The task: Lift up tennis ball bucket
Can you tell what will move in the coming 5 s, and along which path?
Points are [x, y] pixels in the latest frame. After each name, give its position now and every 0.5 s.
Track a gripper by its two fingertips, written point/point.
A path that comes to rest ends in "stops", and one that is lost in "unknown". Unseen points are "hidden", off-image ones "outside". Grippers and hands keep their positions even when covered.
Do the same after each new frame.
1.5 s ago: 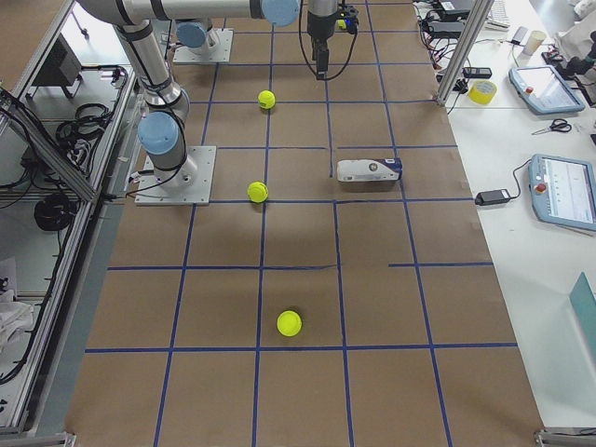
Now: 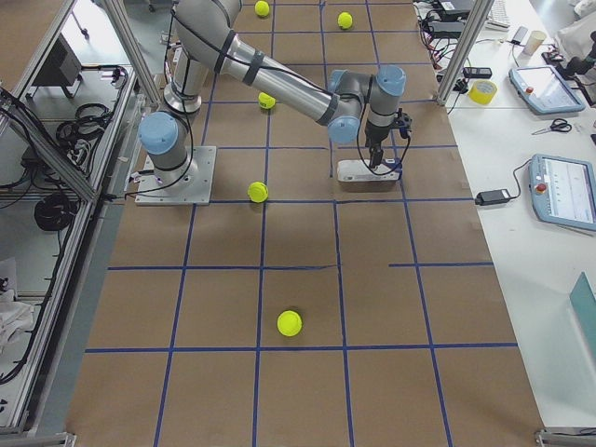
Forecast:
white and blue tennis ball can: [369, 170] [369, 170] [369, 170] [369, 170] [369, 170] [370, 170] [372, 153] [373, 137] [368, 116] [356, 88] [346, 74]
robot's right gripper: [368, 148]/[372, 167] [368, 157]/[371, 177] [365, 165]/[368, 184] [365, 166]/[368, 186] [366, 164]/[368, 183] [365, 165]/[368, 182] [366, 166]/[368, 180] [371, 149]/[374, 162] [365, 108]/[372, 120] [347, 82]/[358, 90] [340, 76]/[356, 78]

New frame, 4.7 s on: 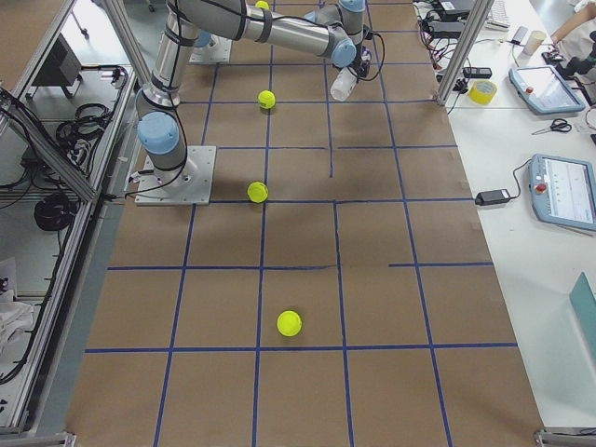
white and blue tennis ball can: [350, 75] [342, 72] [338, 72] stops
robot's left gripper: outside outside outside outside outside outside outside [329, 13]/[330, 15] [334, 28]/[334, 28] [336, 40]/[335, 40] [336, 48]/[335, 48]
robot's right gripper: [343, 78]/[357, 83] [334, 72]/[350, 73] [328, 72]/[345, 70] [326, 74]/[345, 72] [326, 73]/[346, 71] [330, 62]/[352, 62] [331, 54]/[355, 59] [331, 58]/[354, 70] [315, 57]/[335, 72] [317, 50]/[332, 66] [323, 48]/[334, 64]

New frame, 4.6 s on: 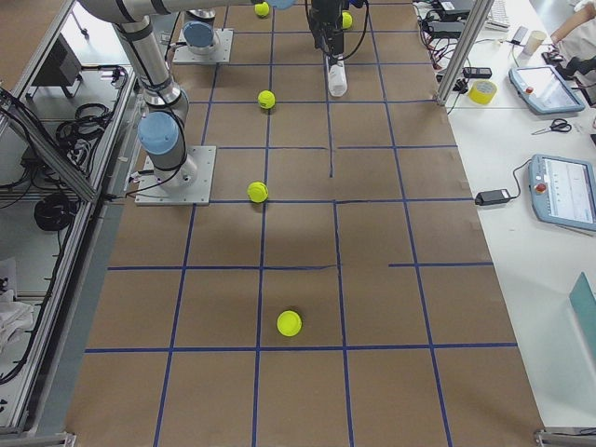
white and blue tennis ball can: [336, 75] [336, 75] [336, 75] [339, 72] [345, 64] [350, 55] [353, 46] [353, 48] stops
robot's left gripper: [336, 42]/[336, 42] [335, 50]/[335, 49] [334, 55]/[335, 54] [336, 57]/[336, 57] [343, 49]/[344, 49] [355, 35]/[355, 35] [356, 28]/[356, 28] [356, 29]/[356, 29] [356, 36]/[356, 36] [354, 39]/[354, 41] [352, 29]/[355, 40]

